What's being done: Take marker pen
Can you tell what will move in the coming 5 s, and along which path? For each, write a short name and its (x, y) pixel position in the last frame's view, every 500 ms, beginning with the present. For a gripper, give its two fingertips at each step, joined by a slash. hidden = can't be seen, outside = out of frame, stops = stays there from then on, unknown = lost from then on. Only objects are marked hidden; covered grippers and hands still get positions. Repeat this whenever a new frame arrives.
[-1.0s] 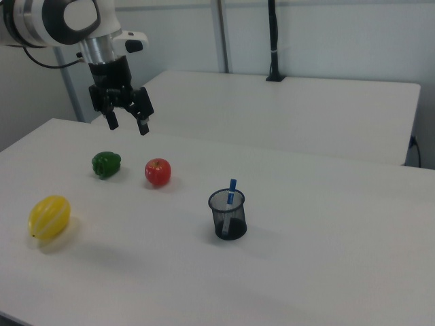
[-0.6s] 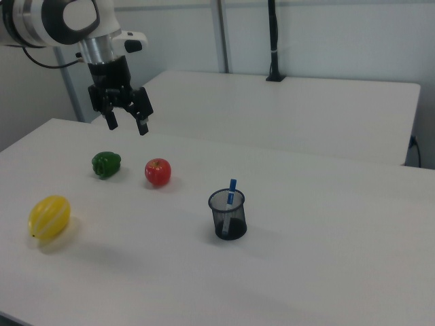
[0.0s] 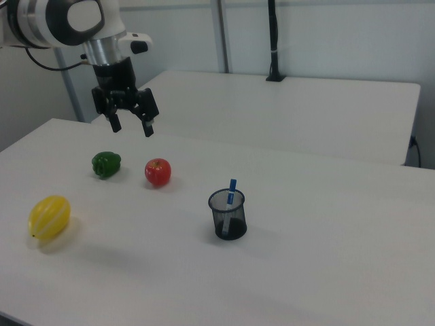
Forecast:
blue and white marker pen: (229, 207) (229, 207) (229, 207) (229, 207) (229, 207) (229, 207) (229, 207) (230, 206) (231, 204) (231, 194) (229, 164)
gripper: (151, 135)/(121, 131) (178, 143)/(147, 139) (210, 150)/(179, 145) (229, 162)/(199, 157) (247, 176)/(217, 170) (249, 185)/(225, 180) (245, 187)/(231, 184) (243, 188)/(233, 186) (240, 187)/(235, 186) (241, 176)/(235, 175) (236, 139)/(230, 139)

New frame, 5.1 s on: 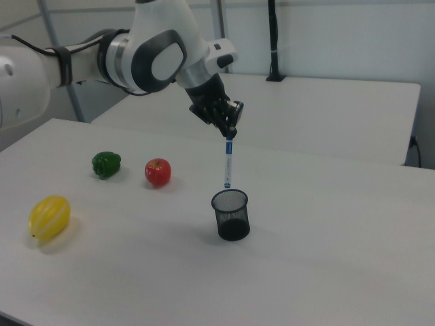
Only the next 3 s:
blue and white marker pen: (228, 159) (179, 161) (135, 165) (115, 178) (115, 198) (121, 215) (125, 224)
gripper: (235, 134)/(229, 133) (200, 132)/(195, 131) (142, 144)/(137, 144) (124, 159)/(119, 158) (128, 179)/(122, 178) (133, 197)/(128, 196) (135, 200)/(126, 198)

